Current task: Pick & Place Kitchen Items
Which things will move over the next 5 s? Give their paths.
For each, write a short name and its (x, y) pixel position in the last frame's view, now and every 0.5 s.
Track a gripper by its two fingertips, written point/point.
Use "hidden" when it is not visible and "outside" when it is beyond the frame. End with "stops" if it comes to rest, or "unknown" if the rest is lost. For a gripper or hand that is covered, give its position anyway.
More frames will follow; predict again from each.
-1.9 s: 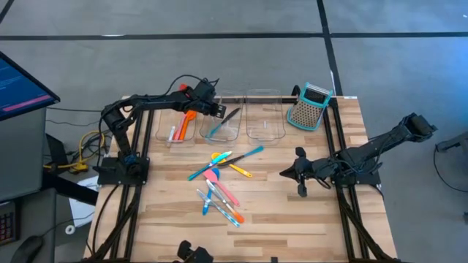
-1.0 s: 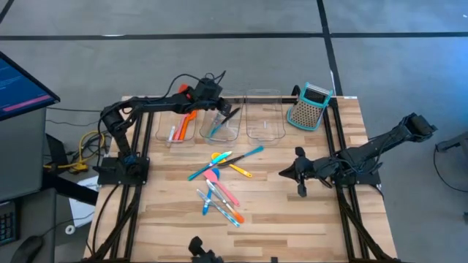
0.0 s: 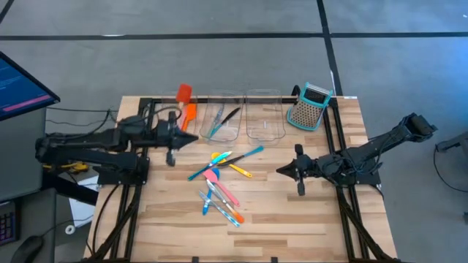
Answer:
robot's left gripper: (198, 138)/(198, 138) (190, 165)/(190, 165) (190, 166)/(190, 166) (190, 165)/(190, 166) (191, 165)/(191, 165) (194, 160)/(194, 160) stops
robot's right gripper: (276, 171)/(276, 171) (276, 170)/(276, 170) (276, 170)/(276, 170) (276, 170)/(276, 170) (271, 165)/(271, 165) (251, 165)/(251, 165) (238, 167)/(238, 166) (239, 164)/(239, 155) (240, 159)/(240, 150) stops

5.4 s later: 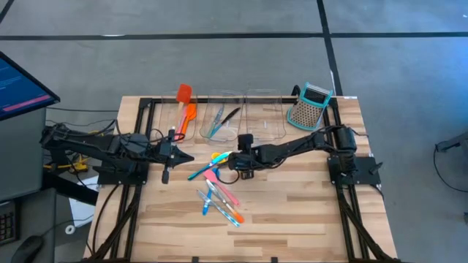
black-bladed knife with teal handle: (241, 156) hidden hidden hidden hidden (240, 156) (239, 152) (239, 147) (246, 143) stops
robot's left gripper: (194, 159)/(194, 159) (194, 159)/(194, 159) (194, 159)/(194, 159) (194, 159)/(194, 159) (194, 159)/(194, 159) (194, 159)/(194, 159) (199, 153)/(199, 154) (209, 144)/(210, 147) (216, 138)/(216, 140) (223, 130)/(224, 131) (230, 139)/(231, 143)
robot's right gripper: (239, 159)/(239, 150) (239, 159)/(238, 151) (238, 160)/(238, 156) (239, 160)/(238, 160) (239, 160)/(239, 160) (235, 154)/(235, 154) (229, 150)/(229, 150) (237, 149)/(237, 149) (247, 143)/(247, 143) stops

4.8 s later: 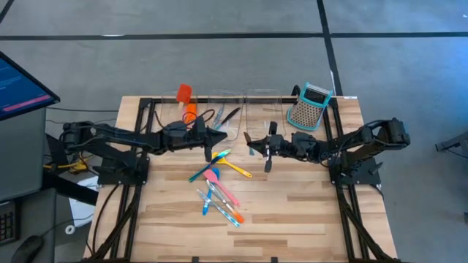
black-bladed knife with teal handle: (249, 144) (249, 144) (249, 144) (249, 146) (249, 148) (249, 148) (249, 148) (249, 148) (249, 148) (249, 148) (233, 130)
robot's left gripper: (227, 135)/(228, 136) (234, 141)/(234, 148) (243, 138)/(244, 147) (244, 138)/(245, 147) (249, 138)/(249, 147) (252, 140)/(253, 147) (253, 143)/(253, 144) (253, 143)/(253, 143) (253, 143)/(253, 143) (252, 142)/(252, 143) (239, 126)/(239, 126)
robot's right gripper: (247, 143)/(247, 143) (247, 144)/(247, 144) (247, 145)/(247, 145) (247, 146)/(247, 146) (247, 147)/(247, 147) (247, 147)/(247, 147) (247, 147)/(247, 147) (247, 147)/(247, 147) (246, 147)/(247, 147) (246, 150)/(247, 144) (257, 152)/(258, 140)

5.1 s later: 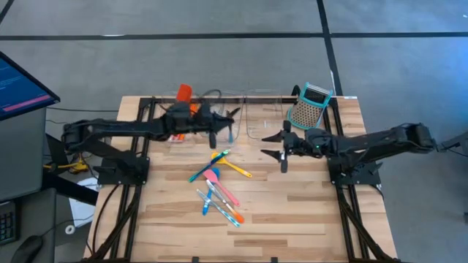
black-bladed knife with teal handle: (230, 126) (215, 105) (218, 101) (222, 109) (223, 117) (220, 120) (219, 122) stops
robot's left gripper: (234, 120)/(234, 120) (217, 96)/(217, 96) (224, 92)/(224, 92) (229, 103)/(229, 103) (229, 112)/(229, 112) (227, 111)/(227, 111) (230, 109)/(230, 109) (235, 102)/(236, 103) (230, 94)/(230, 94) (208, 125)/(208, 125) (199, 144)/(199, 144)
robot's right gripper: (261, 150)/(262, 140) (272, 147)/(272, 146) (272, 155)/(272, 155) stops

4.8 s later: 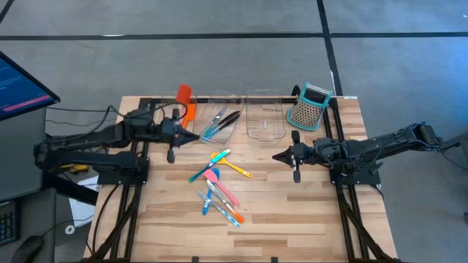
robot's left gripper: (200, 138)/(200, 138) (199, 145)/(199, 145) (200, 146)/(200, 146) (200, 153)/(200, 153) (198, 168)/(198, 168) (197, 170)/(197, 170) stops
robot's right gripper: (272, 157)/(272, 157) (272, 157)/(272, 157) (272, 160)/(272, 160) (269, 154)/(269, 154) (247, 170)/(247, 170) (226, 181)/(226, 181) (223, 189)/(225, 183) (222, 192)/(226, 186) (225, 189)/(227, 185) (222, 188)/(224, 185) (220, 189)/(224, 183)

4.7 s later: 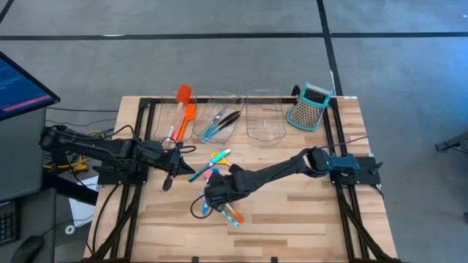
pink spatula: (221, 187) (221, 187) (221, 187) (222, 187) (224, 183) (228, 170) (239, 164) (233, 164) (228, 156) (227, 147) (231, 136)
robot's left gripper: (195, 173)/(195, 173) (195, 173)/(195, 173) (195, 173)/(195, 173) (195, 173)/(195, 173) (195, 173)/(195, 173) (192, 166)/(192, 166) (190, 164)/(190, 164) (190, 164)/(190, 164) (190, 163)/(190, 163) (195, 148)/(195, 148) (212, 138)/(212, 139)
robot's right gripper: (220, 188)/(222, 185) (220, 189)/(225, 182) (220, 189)/(225, 183) (223, 186)/(223, 185) (226, 183)/(227, 182) (230, 171)/(230, 170) (243, 164)/(243, 163) (229, 169)/(229, 167) (225, 164)/(225, 163) (230, 138)/(231, 138) (233, 130)/(234, 129)

